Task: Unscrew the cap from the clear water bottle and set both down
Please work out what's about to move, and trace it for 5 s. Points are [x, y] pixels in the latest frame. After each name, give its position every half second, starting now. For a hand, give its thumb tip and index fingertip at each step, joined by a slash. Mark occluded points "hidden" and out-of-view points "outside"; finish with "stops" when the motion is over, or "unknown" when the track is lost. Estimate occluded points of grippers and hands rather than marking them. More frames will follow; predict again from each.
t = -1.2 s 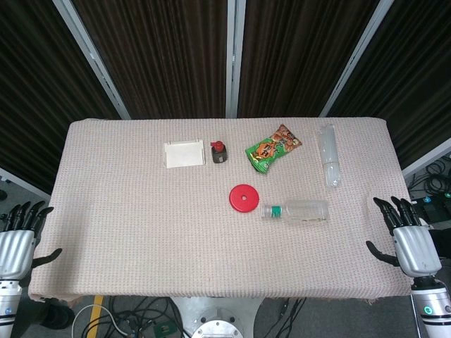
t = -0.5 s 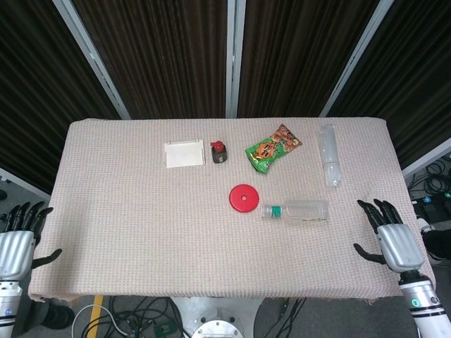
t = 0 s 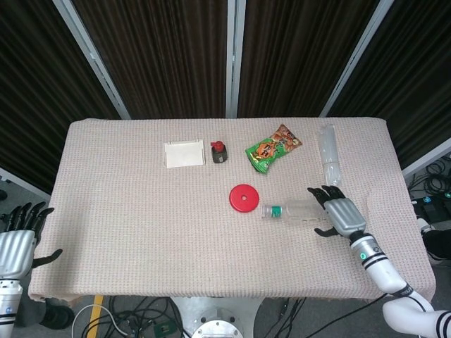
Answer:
clear plastic bottle with green label: [297, 211] [297, 211] [292, 210] [274, 208] [243, 214] [225, 219] [223, 218] stops
white bottle cap: [264, 211] [264, 211] [259, 210] [241, 206] [210, 213] [191, 220] [188, 220] [184, 220] [187, 217] stops
left robot hand: [62, 251]/[54, 209] [60, 249]/[51, 208] [68, 247]/[61, 206] [103, 239]/[103, 197] [157, 230]/[165, 188] [182, 227]/[192, 186] [187, 230]/[197, 187] [189, 231]/[201, 189] [185, 229]/[196, 188] [187, 231]/[198, 191] [185, 230]/[196, 199]
right robot hand: [315, 230]/[308, 189] [302, 225]/[293, 192] [298, 219]/[291, 198] [280, 218]/[274, 195] [248, 225]/[240, 200] [232, 230]/[222, 205] [230, 229]/[220, 204] stops

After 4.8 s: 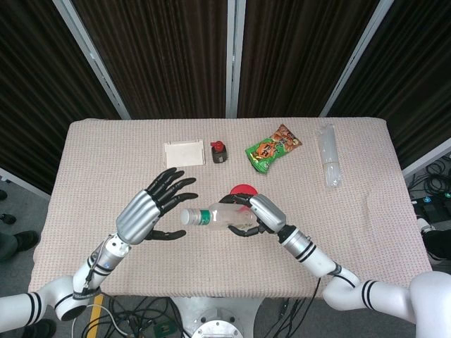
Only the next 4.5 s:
clear plastic bottle with green label: [221, 216] [221, 216] [221, 216] [219, 216] [221, 216] [225, 215] [250, 209] [270, 209] [278, 216] [281, 214]
white bottle cap: [187, 217] [186, 217] [186, 216] [183, 217] [181, 216] [176, 214] [156, 207] [154, 217] stops
left robot hand: [185, 232]/[197, 196] [184, 227]/[194, 203] [185, 226]/[194, 206] [184, 226]/[192, 211] [182, 225]/[189, 210] [179, 223]/[184, 207] [157, 214]/[163, 199] [148, 224]/[158, 205] [126, 223]/[134, 186] [75, 221]/[69, 181]
right robot hand: [228, 226]/[219, 202] [228, 226]/[218, 202] [227, 226]/[218, 201] [226, 227]/[217, 202] [228, 227]/[218, 202] [232, 225]/[222, 201] [258, 219]/[249, 195] [279, 219]/[270, 196] [291, 226]/[282, 201] [319, 223]/[313, 187]

